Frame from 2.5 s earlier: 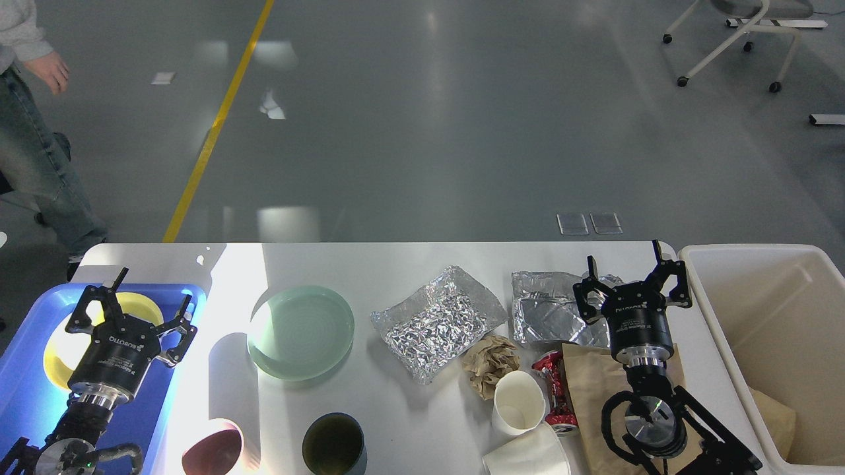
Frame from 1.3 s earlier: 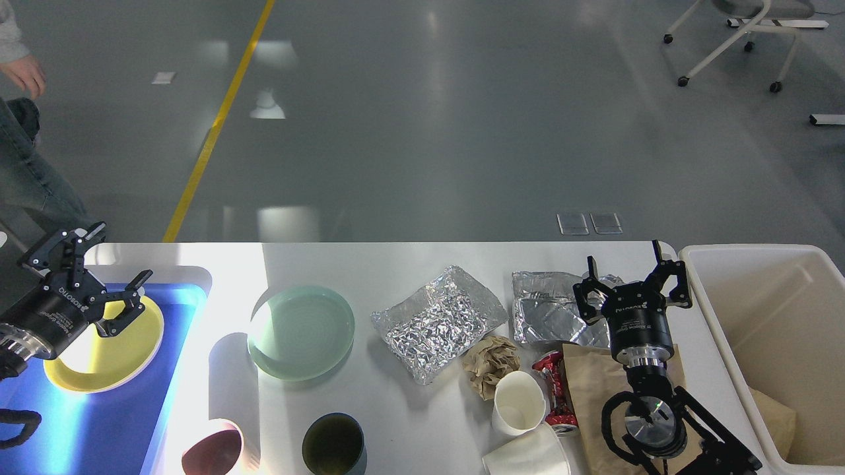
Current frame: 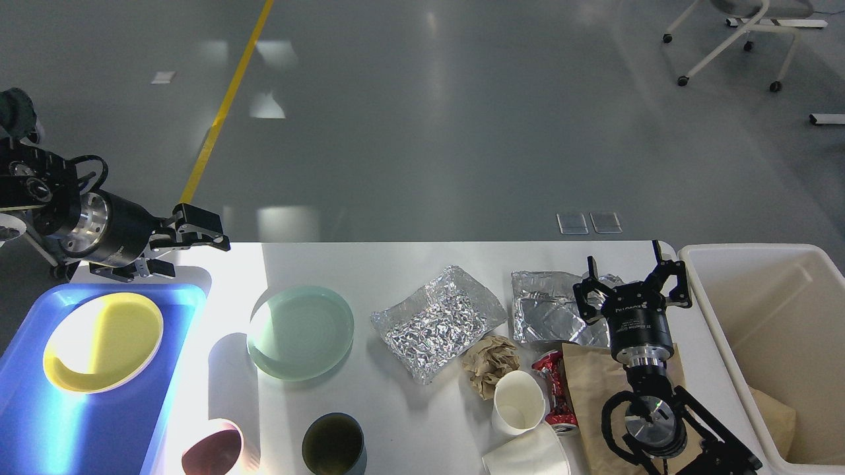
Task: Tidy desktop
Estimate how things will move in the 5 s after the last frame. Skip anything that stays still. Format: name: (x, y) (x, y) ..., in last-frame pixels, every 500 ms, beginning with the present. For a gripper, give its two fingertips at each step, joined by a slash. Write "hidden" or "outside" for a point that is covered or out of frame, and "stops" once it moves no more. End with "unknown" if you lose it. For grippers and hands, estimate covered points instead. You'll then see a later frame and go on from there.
pink mug: (220, 451) (220, 451) (220, 451) (220, 451) (220, 451) (220, 451) (216, 450) (215, 451) (211, 441) (198, 429) (156, 378)
robot's left gripper: (223, 244)/(172, 268) (286, 217)/(223, 223) (296, 259)/(214, 265) (280, 278)/(194, 280) (235, 344)/(156, 344) (182, 427)/(114, 425) (184, 437)/(136, 429) (198, 439)/(165, 435) (189, 444)/(188, 444) (172, 434)/(172, 434) (123, 384)/(123, 384)

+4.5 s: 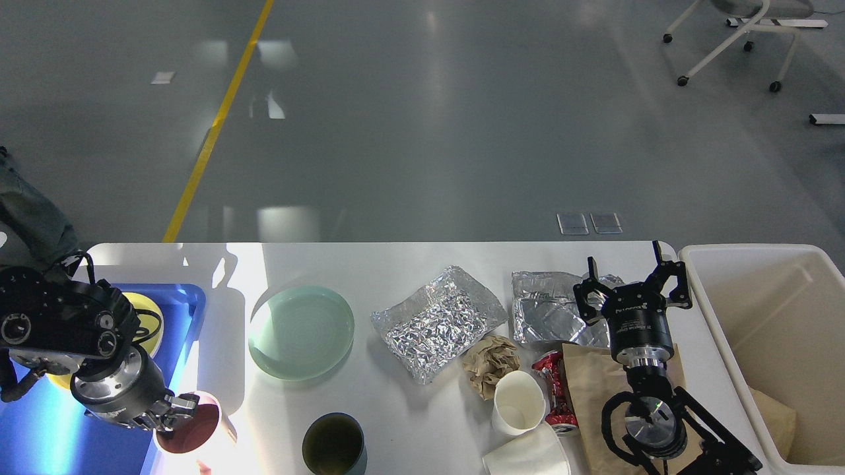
pink mug: (195, 427) (153, 375) (126, 326) (58, 327) hidden (2, 426) (6, 439) (9, 442) stops
robot's left gripper: (167, 432)/(167, 432) (117, 381)/(117, 381) (90, 318)/(90, 318) (1, 338)/(1, 338) outside outside outside outside outside outside (95, 382)/(11, 405)

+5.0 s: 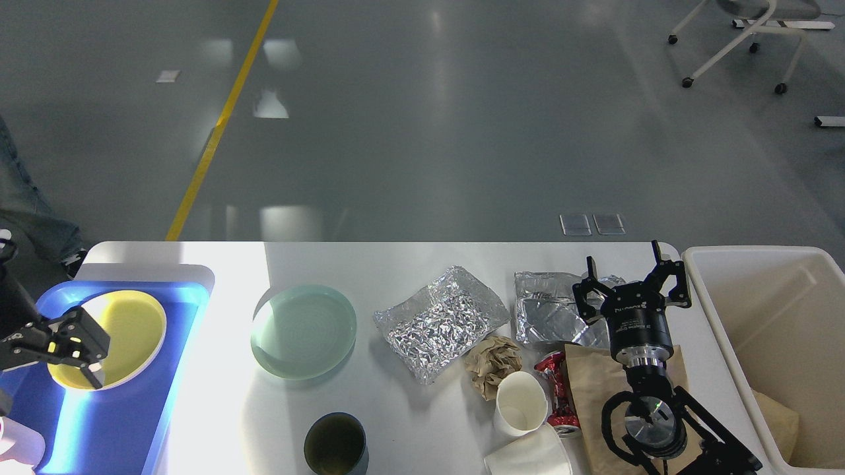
dark teal mug: (335, 449) (335, 449) (335, 449) (335, 449) (335, 449) (335, 449) (335, 449) (335, 449) (326, 447) (306, 422) (264, 370)
robot's left gripper: (100, 376)/(16, 398) (160, 255)/(76, 271) (279, 239)/(193, 251) (328, 283)/(244, 291) (315, 376)/(248, 372) (328, 433)/(270, 426) (334, 444)/(283, 438) (312, 449)/(294, 446) (301, 448)/(299, 448) (280, 424)/(280, 424) (222, 344)/(222, 344)

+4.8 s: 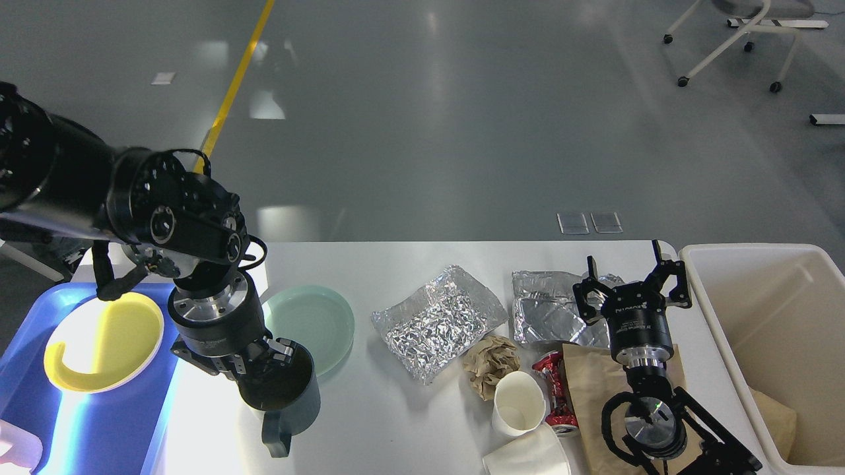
dark teal mug: (280, 391) (240, 342) (153, 331) (111, 394) (85, 430) (79, 436) (80, 432) (82, 429) (82, 433) (77, 439) (76, 443)
robot's left gripper: (240, 371)/(240, 371) (209, 334)/(209, 334) (101, 340)/(101, 340) (35, 421)/(33, 422) (60, 445)/(58, 445) (48, 452)/(46, 453) (63, 441)/(32, 453) (78, 426)/(22, 446) (79, 431)/(12, 455) (75, 433)/(7, 459) (49, 448)/(44, 450)

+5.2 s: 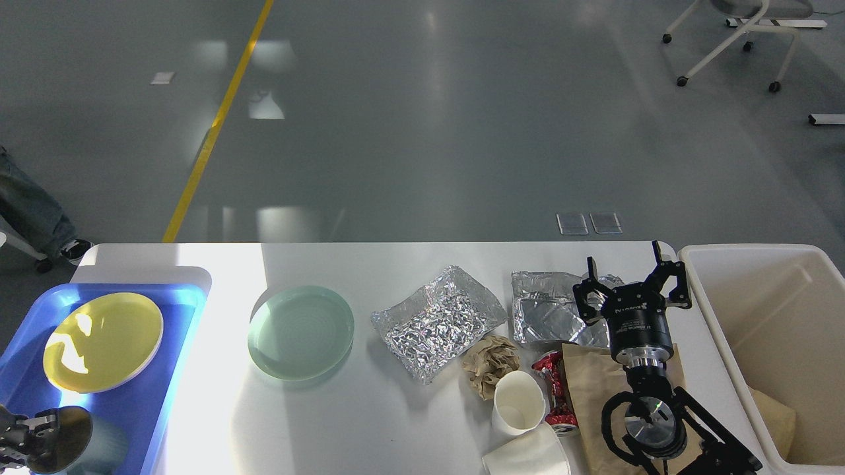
robot's left gripper: (48, 459)/(48, 459) (67, 437)/outside (72, 408)/(6, 440) (81, 335)/(10, 356) (165, 233)/(85, 249) (230, 215)/(146, 233) (248, 235)/(175, 251) (264, 315)/(209, 338) (266, 331)/(225, 363) (271, 330)/(234, 366) (275, 341)/(248, 362)

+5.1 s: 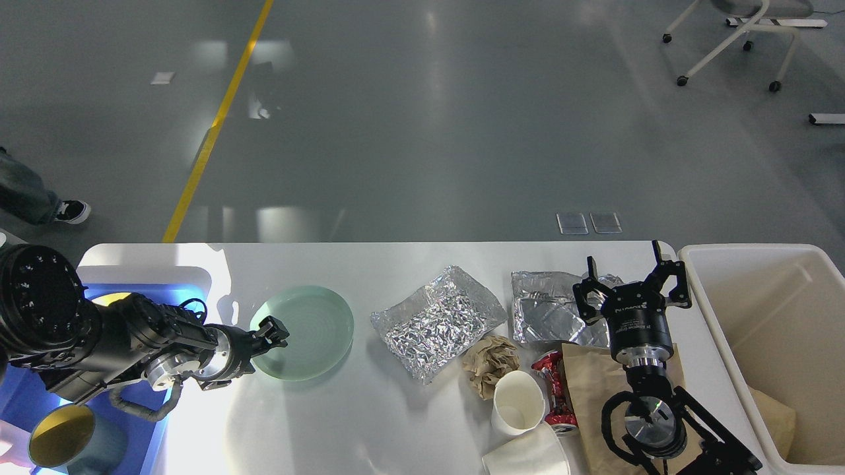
pale green plate: (301, 332) (301, 332) (301, 332) (301, 332) (310, 341) (294, 326) (274, 301) (234, 278) (162, 285) (97, 319) (82, 326)
robot's left gripper: (275, 343)/(249, 364) (275, 348)/(251, 367) (269, 357)/(255, 368) (258, 365)/(251, 372) (262, 373)/(262, 373) (257, 362)/(257, 362) (210, 331)/(210, 331) (193, 309)/(193, 309) (82, 311)/(82, 311) (24, 370)/(24, 370) (32, 373)/(32, 373)

